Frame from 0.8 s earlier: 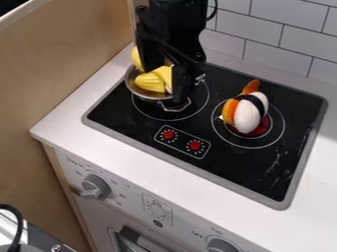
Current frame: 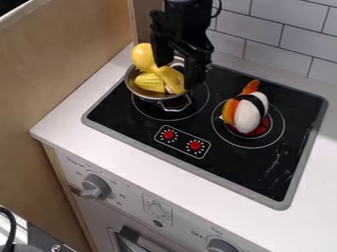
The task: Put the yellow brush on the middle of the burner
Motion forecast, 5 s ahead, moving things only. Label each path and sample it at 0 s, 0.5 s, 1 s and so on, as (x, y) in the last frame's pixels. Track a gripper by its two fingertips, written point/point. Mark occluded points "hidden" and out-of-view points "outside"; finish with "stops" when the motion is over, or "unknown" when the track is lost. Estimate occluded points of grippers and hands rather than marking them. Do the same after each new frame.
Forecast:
yellow brush: (160, 68) (160, 68) (160, 68) (160, 68) (160, 68) (160, 68) (160, 69) (162, 70) (157, 66) (151, 62) (148, 55)
steel pan with two handles: (161, 77) (161, 77) (161, 77) (161, 77) (161, 77) (161, 77) (162, 80) (165, 84) (161, 81) (159, 78) (158, 78)
yellow toy corn: (151, 83) (151, 83) (151, 83) (151, 83) (151, 83) (151, 83) (154, 84) (157, 83) (147, 85) (142, 85) (142, 84)
black robot gripper: (162, 66)/(192, 89) (142, 62)/(176, 85) (122, 65)/(167, 81) (114, 76)/(160, 73) (116, 62)/(161, 55) (127, 62)/(171, 55) (139, 83)/(184, 75) (150, 102)/(193, 94) (150, 100)/(178, 95) (154, 97)/(169, 95) (154, 93)/(167, 91)

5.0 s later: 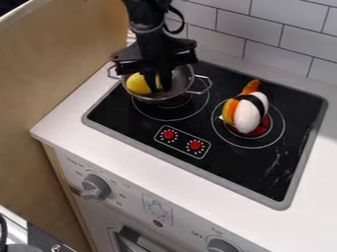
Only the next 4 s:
yellow brush: (148, 55) (143, 33) (161, 64) (186, 107) (205, 135) (203, 144) (199, 153) stops
yellow toy corn: (142, 84) (147, 86) (148, 87) (148, 87) (148, 87) (148, 87) (148, 87) hidden hidden
black robot gripper: (154, 93)/(167, 91) (151, 78)/(164, 76) (171, 113)/(186, 111) (199, 160)/(215, 157) (216, 186)/(232, 184) (211, 189)/(228, 186) (196, 185)/(240, 179) (178, 163)/(230, 159) (159, 141)/(220, 139)

